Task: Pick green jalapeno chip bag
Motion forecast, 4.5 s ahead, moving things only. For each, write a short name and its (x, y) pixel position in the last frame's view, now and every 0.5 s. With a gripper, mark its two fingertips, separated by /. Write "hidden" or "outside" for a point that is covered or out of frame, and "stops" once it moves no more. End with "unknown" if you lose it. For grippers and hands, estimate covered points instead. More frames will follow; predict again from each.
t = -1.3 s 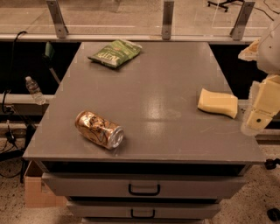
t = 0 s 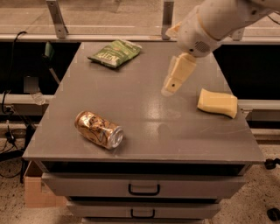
green jalapeno chip bag: (116, 54) (116, 54) (116, 54) (116, 54) (116, 54) (116, 54) (115, 54) (111, 54) (105, 47) (100, 40)
robot gripper with yellow fingers: (166, 93)/(167, 33) (125, 76)/(131, 19) (126, 76)/(134, 20) (113, 72)/(130, 35) (104, 63)/(126, 38) (99, 62)/(121, 39) (98, 63)/(119, 42) (102, 59)/(111, 49) (99, 49)/(103, 43) (94, 40)/(98, 35)

